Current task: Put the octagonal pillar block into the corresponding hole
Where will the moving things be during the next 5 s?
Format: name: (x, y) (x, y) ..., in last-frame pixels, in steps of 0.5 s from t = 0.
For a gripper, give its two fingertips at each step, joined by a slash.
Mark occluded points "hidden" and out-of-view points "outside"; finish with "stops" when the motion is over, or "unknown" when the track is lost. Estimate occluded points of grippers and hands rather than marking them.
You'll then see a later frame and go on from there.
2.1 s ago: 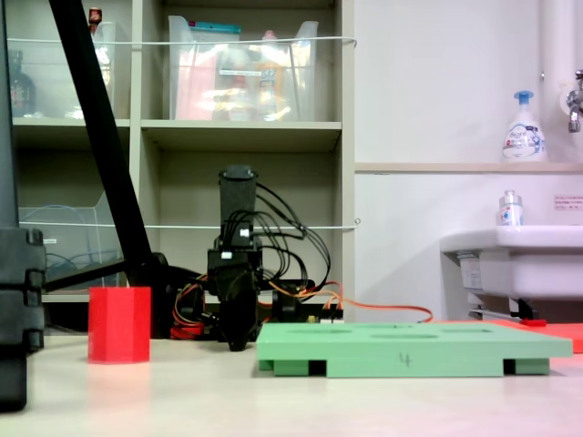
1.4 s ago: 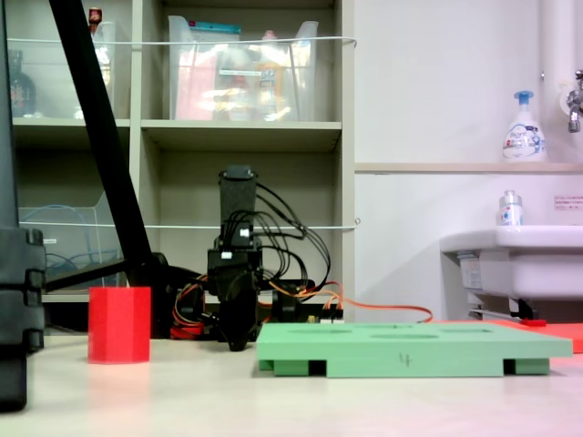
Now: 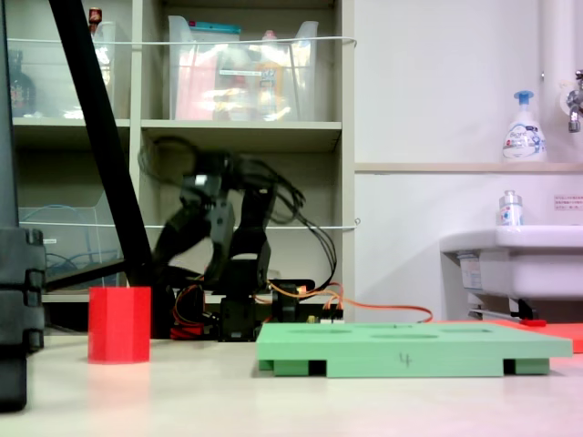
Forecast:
red octagonal pillar block: (119, 325) (119, 325) (119, 325) (119, 325) (124, 323) (136, 306) (178, 276) (250, 261) (294, 269) (324, 288) (328, 290)
gripper: (200, 305)/(213, 294) (189, 254)/(204, 253) (175, 269)/(183, 281) (170, 284)/(174, 305) (171, 300)/(171, 320) (178, 288)/(182, 304) (191, 262)/(215, 263) (226, 257)/(279, 258) (247, 264)/(309, 265) (273, 283)/(340, 281) (279, 287)/(345, 286)

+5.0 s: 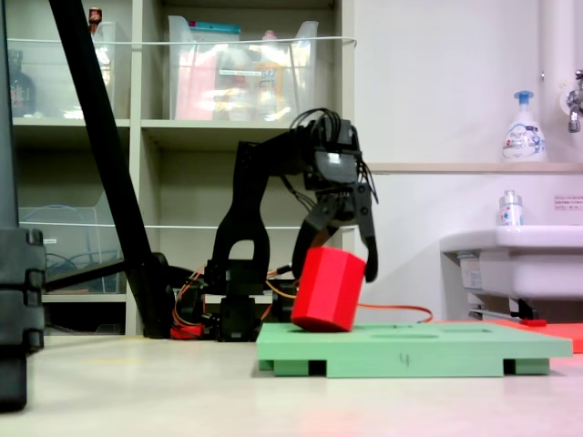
red octagonal pillar block: (328, 290) (328, 291) (329, 296) (328, 301) (327, 304) (327, 304) (327, 307) (325, 313) (322, 316) (318, 323) (318, 323)
gripper: (279, 287)/(345, 286) (278, 285)/(344, 285) (278, 288)/(344, 289) (279, 293)/(344, 296) (279, 295)/(344, 298) (279, 297)/(344, 301) (277, 302)/(342, 306) (274, 308)/(341, 312) (256, 285)/(340, 286) (249, 214)/(311, 174) (228, 349)/(228, 317)

